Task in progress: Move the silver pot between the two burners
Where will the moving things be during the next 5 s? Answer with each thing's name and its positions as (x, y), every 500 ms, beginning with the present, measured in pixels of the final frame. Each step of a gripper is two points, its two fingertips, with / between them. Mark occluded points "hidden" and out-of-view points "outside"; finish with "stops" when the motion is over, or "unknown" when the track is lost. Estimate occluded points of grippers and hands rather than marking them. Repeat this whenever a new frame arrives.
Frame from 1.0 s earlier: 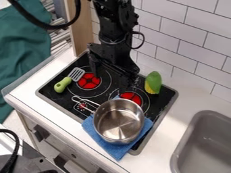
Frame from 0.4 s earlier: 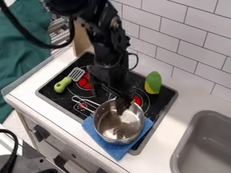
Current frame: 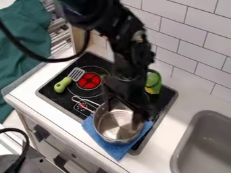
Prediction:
silver pot: (118, 121) (118, 121) (118, 121) (119, 119) (121, 113) (118, 88) (119, 78) (112, 69) (109, 68) (111, 70) (112, 72)
black robot gripper: (109, 110)/(135, 129) (119, 117)/(142, 131) (129, 123)/(149, 134) (137, 128)/(146, 133) (137, 127)/(144, 132) (138, 97)/(145, 99) (138, 81)/(144, 83) (128, 73)/(133, 75) (124, 71)/(130, 73) (119, 62)/(137, 65) (116, 56)/(141, 60)

